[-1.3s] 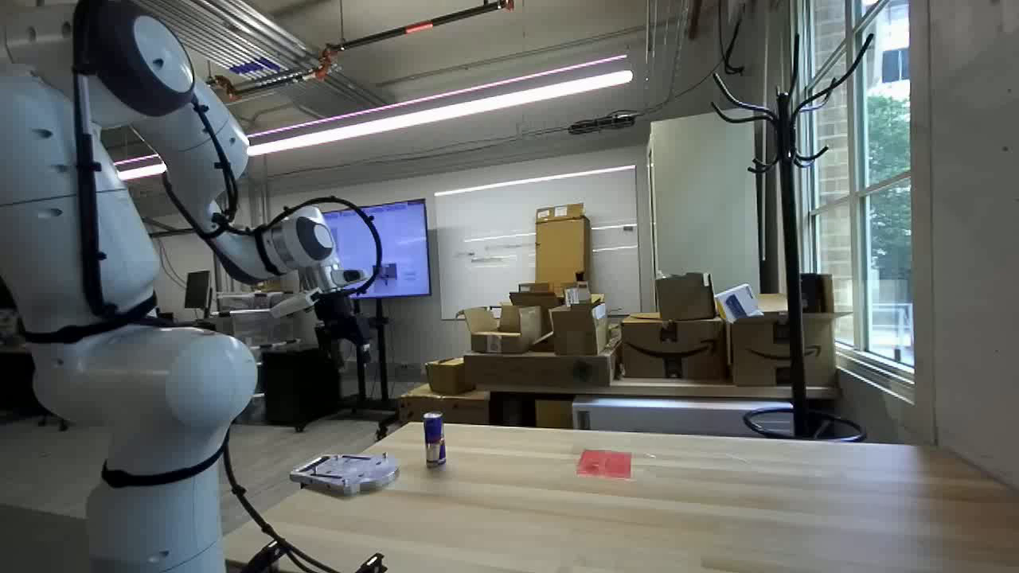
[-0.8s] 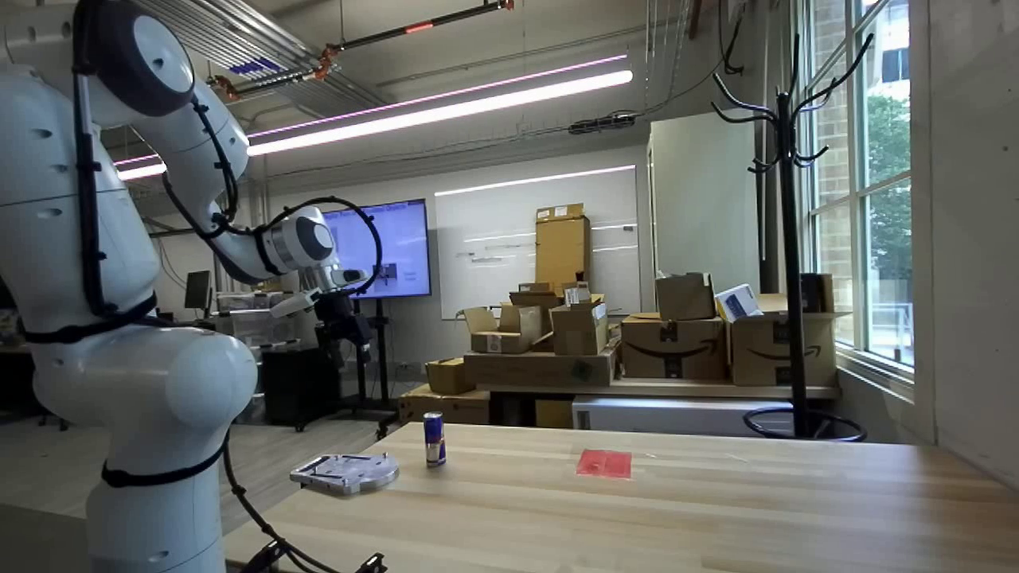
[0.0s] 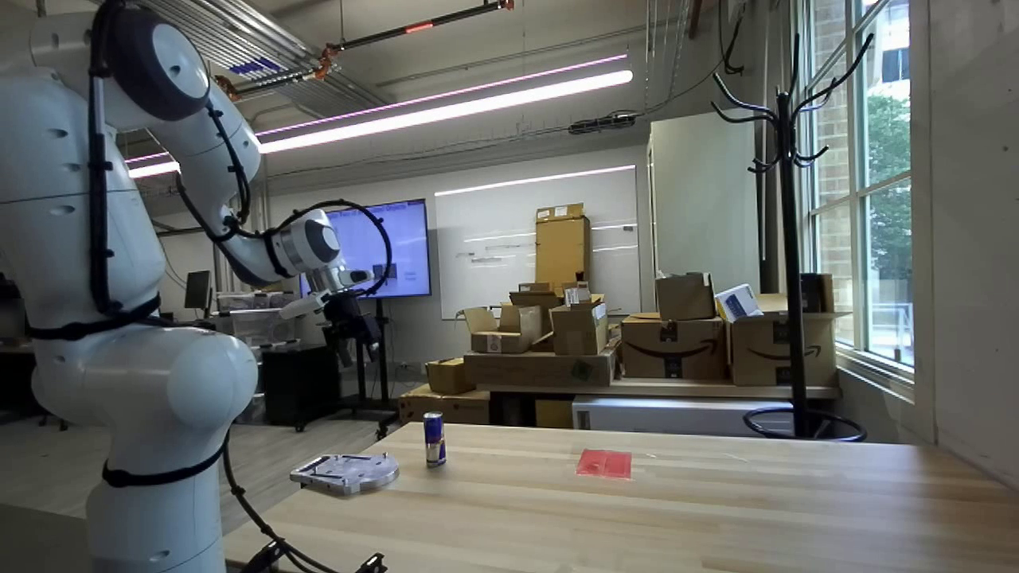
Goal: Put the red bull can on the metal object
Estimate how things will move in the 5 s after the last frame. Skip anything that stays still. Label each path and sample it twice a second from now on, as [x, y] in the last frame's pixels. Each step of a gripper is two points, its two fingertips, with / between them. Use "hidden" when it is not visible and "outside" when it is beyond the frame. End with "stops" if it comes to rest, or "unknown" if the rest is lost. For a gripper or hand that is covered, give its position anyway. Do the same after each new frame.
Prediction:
Red Bull can: [435, 439] [435, 439] [435, 439] [435, 439] [435, 439] [435, 439] [435, 439] [436, 439] [436, 438] [416, 411] [382, 409]
gripper: [376, 360]/[349, 366] [407, 378]/[381, 383] [412, 400]/[385, 400] [425, 407]/[399, 407] [440, 413]/[414, 413] [443, 422]/[418, 422] [448, 422]/[423, 423] [445, 428]/[429, 428] [445, 425]/[429, 426] [430, 394]/[414, 395] [396, 396]/[379, 398]

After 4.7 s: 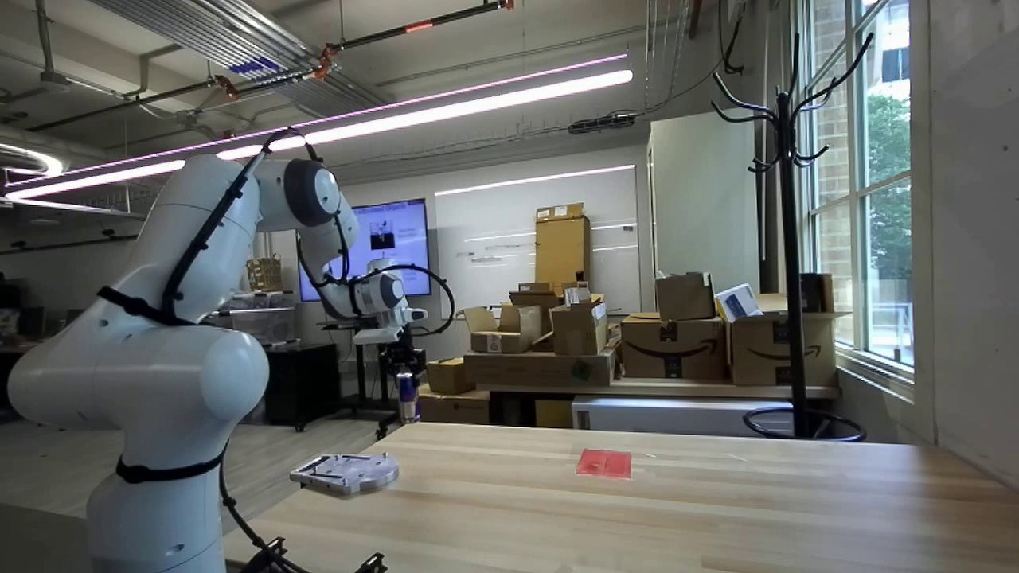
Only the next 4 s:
Red Bull can: [406, 398] [364, 418] [349, 438] [341, 445] stops
gripper: [418, 386]/[401, 387] [375, 408]/[356, 411] [359, 423]/[339, 427] [352, 431]/[332, 435] [356, 429]/[324, 433] [365, 398]/[333, 404] [386, 385]/[355, 390] [412, 384]/[382, 389] [415, 388]/[385, 392]

